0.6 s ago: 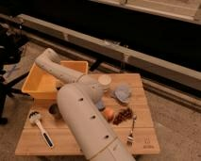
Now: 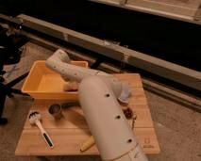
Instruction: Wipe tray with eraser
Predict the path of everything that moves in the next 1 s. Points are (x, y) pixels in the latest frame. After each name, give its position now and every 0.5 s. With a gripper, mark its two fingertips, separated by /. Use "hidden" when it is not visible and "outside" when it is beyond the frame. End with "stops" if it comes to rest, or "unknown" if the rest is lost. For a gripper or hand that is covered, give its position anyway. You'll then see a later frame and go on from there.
wooden block eraser: (71, 87) (65, 87) (60, 88)
robot's right gripper: (75, 86)/(74, 82) (67, 88)/(66, 85) (60, 91)/(58, 85)

